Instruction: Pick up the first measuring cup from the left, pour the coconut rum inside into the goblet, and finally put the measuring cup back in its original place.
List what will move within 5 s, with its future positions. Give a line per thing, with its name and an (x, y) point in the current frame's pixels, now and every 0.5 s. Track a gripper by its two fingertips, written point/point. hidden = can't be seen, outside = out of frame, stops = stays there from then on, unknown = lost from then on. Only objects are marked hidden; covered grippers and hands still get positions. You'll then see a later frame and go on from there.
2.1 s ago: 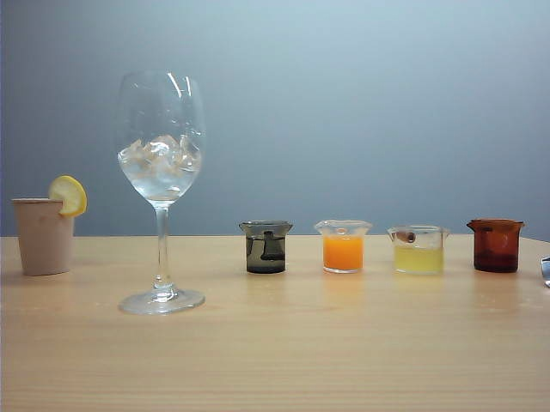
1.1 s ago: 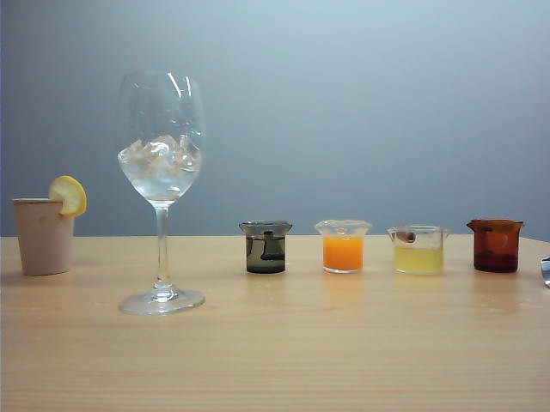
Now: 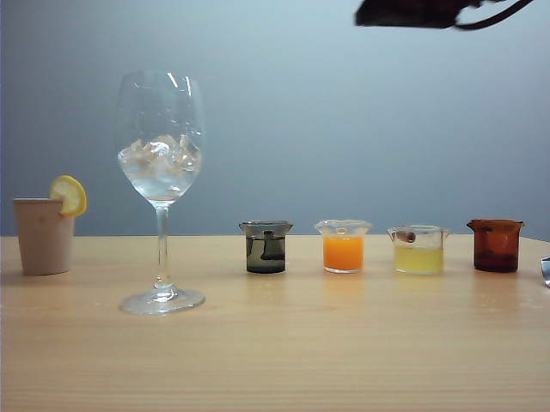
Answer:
robot's right gripper: (354, 23)/(356, 23) (320, 99)/(322, 99) (301, 194)/(303, 194) (267, 236)/(317, 241) (231, 235)/(290, 241) (235, 247)/(297, 252) (226, 253)/(291, 256) (229, 258)/(293, 263) (237, 253)/(298, 259) (234, 251)/(293, 257) (237, 249)/(291, 255)

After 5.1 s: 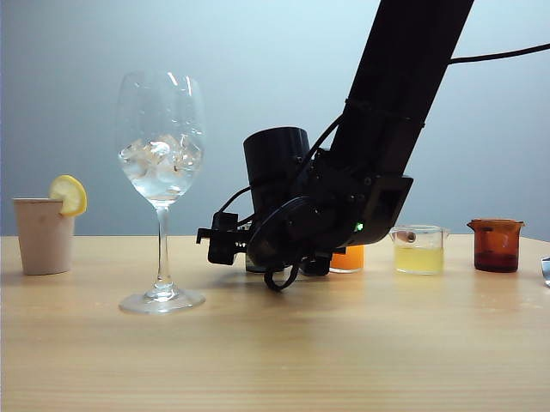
smoky gray measuring cup: (266, 246) (262, 247) (255, 249) (248, 245) (253, 225) (265, 185) (289, 117) (315, 82) (292, 30) (264, 22) (242, 32)
robot's right gripper: (236, 249)/(290, 255) (247, 251)/(279, 255) (234, 253)/(267, 255) (227, 253)/(261, 252) (232, 235)/(266, 232) (242, 213)/(277, 210) (272, 135)/(306, 131) (298, 103)/(333, 100) (261, 28)/(294, 38) (222, 29)/(258, 42) (206, 45)/(243, 53)

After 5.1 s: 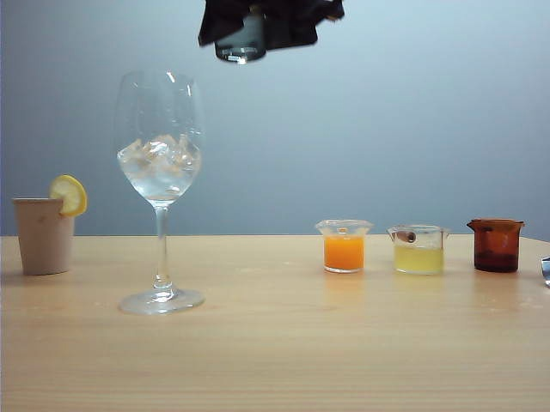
smoky gray measuring cup: (240, 33) (232, 38) (225, 43) (219, 43) (214, 45) (214, 45) (208, 44) (200, 42) (198, 39) stops
robot's right gripper: (204, 40)/(241, 49) (197, 52)/(234, 56) (192, 54)/(228, 56) (191, 62)/(224, 60) (187, 65)/(218, 57) (188, 67)/(217, 56) (189, 69)/(216, 54) (176, 66)/(201, 47) (182, 69)/(203, 46) stops

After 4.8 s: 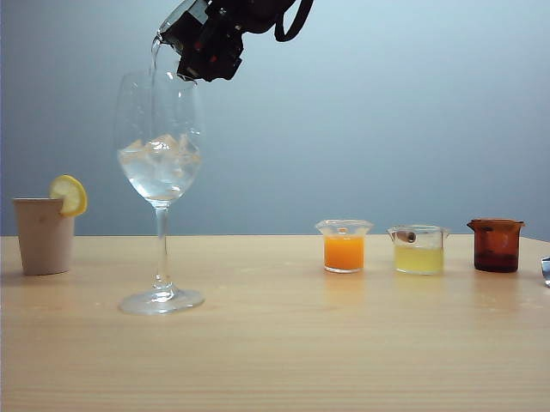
smoky gray measuring cup: (197, 37) (196, 35) (195, 34) (193, 33) (192, 33) (190, 28) (189, 27) (188, 27) (187, 23) (181, 22) (177, 19)
robot's right gripper: (183, 71)/(202, 45) (184, 71)/(201, 44) (185, 72)/(200, 43) (186, 72)/(199, 42) (187, 73)/(198, 41) (188, 67)/(195, 32) (188, 67)/(194, 32) (188, 67)/(192, 31) (189, 62)/(190, 24) (183, 61)/(182, 21) (181, 61)/(178, 20)

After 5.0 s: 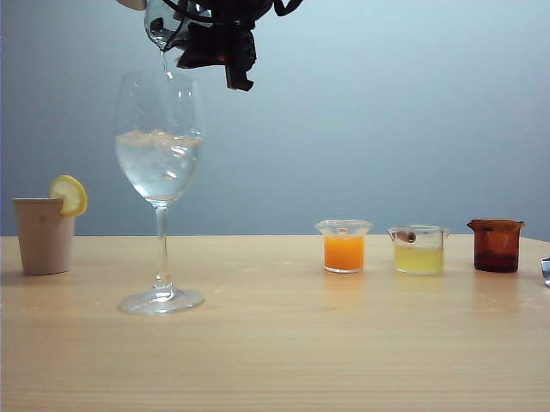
smoky gray measuring cup: (177, 19) (174, 16) (174, 17) (175, 17) (185, 6) (236, 9) (277, 32) (267, 85) (274, 123) (270, 157) (252, 179)
robot's right gripper: (181, 60)/(178, 20) (178, 56)/(172, 14) (180, 56)/(171, 13) (180, 56)/(171, 13) (175, 49)/(180, 11) (220, 30)/(247, 14) (251, 37)/(281, 35) (240, 102)/(268, 100) (250, 137)/(279, 136) (243, 177)/(272, 175) (221, 179)/(251, 178)

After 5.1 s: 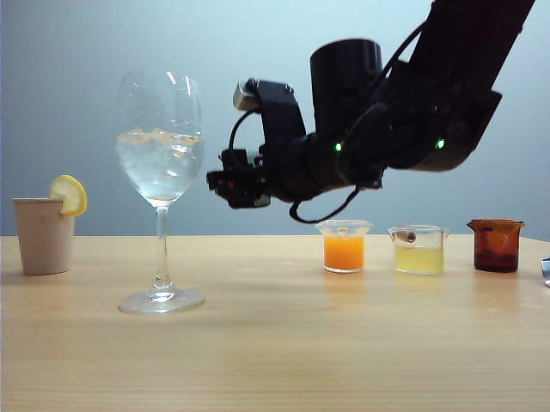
smoky gray measuring cup: (249, 181) (243, 183) (242, 198) (244, 213) (246, 223) (246, 230) (246, 239) (245, 248) stops
robot's right gripper: (220, 186)/(250, 184) (217, 196)/(247, 194) (213, 208)/(242, 205) (219, 214)/(249, 212) (222, 234)/(252, 230) (222, 240)/(252, 236) (218, 239)/(255, 235) (208, 241)/(250, 235) (214, 250)/(258, 244) (219, 256)/(263, 249) (224, 272)/(268, 265)

